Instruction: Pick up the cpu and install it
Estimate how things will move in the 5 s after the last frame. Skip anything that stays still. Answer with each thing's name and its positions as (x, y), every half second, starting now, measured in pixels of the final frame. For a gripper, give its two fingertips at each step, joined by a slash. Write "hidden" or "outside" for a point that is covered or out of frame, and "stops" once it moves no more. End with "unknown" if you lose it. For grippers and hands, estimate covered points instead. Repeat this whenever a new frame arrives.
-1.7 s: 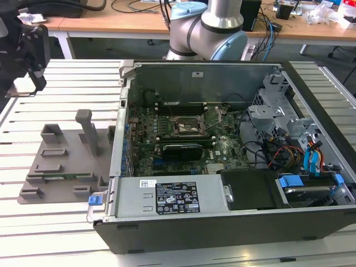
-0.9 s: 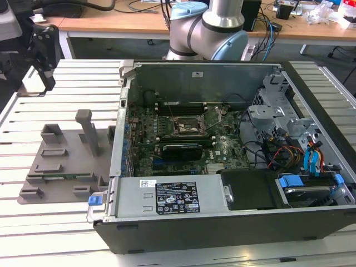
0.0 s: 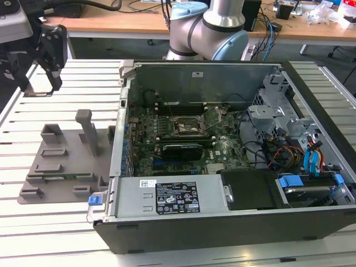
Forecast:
square silver CPU: (39, 87) (46, 87) (53, 87) (60, 87) (67, 87) (74, 87) (82, 87) (92, 87) (101, 87) (111, 87) (121, 87)
gripper: (57, 89)/(30, 90) (62, 89)/(35, 90) (70, 89)/(43, 90) (77, 89)/(50, 90) (84, 89)/(58, 90) (92, 89)/(66, 90) (99, 89)/(73, 90) (108, 89)/(82, 90) (117, 89)/(92, 90) (125, 89)/(100, 90) (136, 89)/(110, 90)

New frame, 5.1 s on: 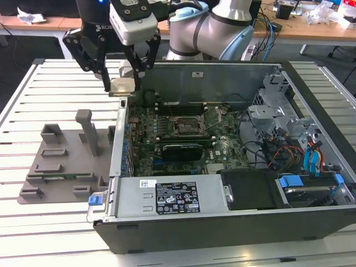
square silver CPU: (122, 87) (136, 87) (148, 88) (159, 88) (169, 88) (180, 88) (190, 88) (202, 90) (213, 91) (223, 92) (226, 92)
gripper: (138, 89)/(113, 90) (148, 89)/(124, 90) (161, 90)/(137, 91) (175, 89)/(151, 90) (185, 89)/(162, 90) (195, 90)/(171, 90) (200, 90)/(177, 91) (211, 91)/(189, 92) (224, 92)/(202, 93) (232, 93)/(211, 94) (236, 94)/(215, 95)

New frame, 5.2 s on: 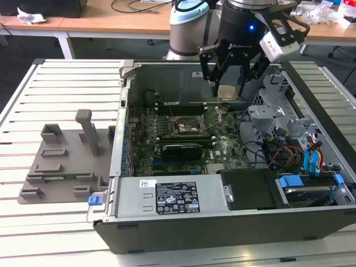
square silver CPU: (228, 92) (226, 92) (225, 91) (223, 92) (223, 93) (222, 95) (221, 95) stops
gripper: (237, 94)/(216, 95) (235, 92)/(214, 93) (233, 92)/(213, 92) (232, 93)/(212, 94) (231, 95)/(212, 95) (231, 96)/(211, 97) (230, 98)/(211, 98) (229, 99)/(210, 99) (228, 96)/(209, 97) stops

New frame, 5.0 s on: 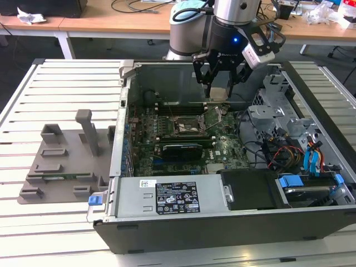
square silver CPU: (219, 95) (219, 95) (218, 95) (216, 95) (215, 95) (213, 95) (212, 96) (211, 97) stops
gripper: (227, 96)/(208, 96) (227, 96)/(208, 96) (227, 96)/(208, 96) (224, 96)/(206, 96) (223, 96)/(205, 96) (222, 96)/(204, 97) (221, 97)/(203, 98) (219, 98)/(201, 99) (218, 99)/(200, 100) stops

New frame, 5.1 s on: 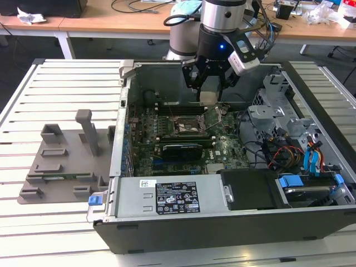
square silver CPU: (209, 98) (207, 99) (205, 99) (202, 102) (201, 104) (200, 106) (199, 107) stops
gripper: (217, 100)/(199, 100) (217, 100)/(199, 100) (212, 101)/(195, 102) (210, 103)/(193, 104) (209, 106)/(191, 106) (208, 107)/(190, 108) (207, 108)/(189, 109) stops

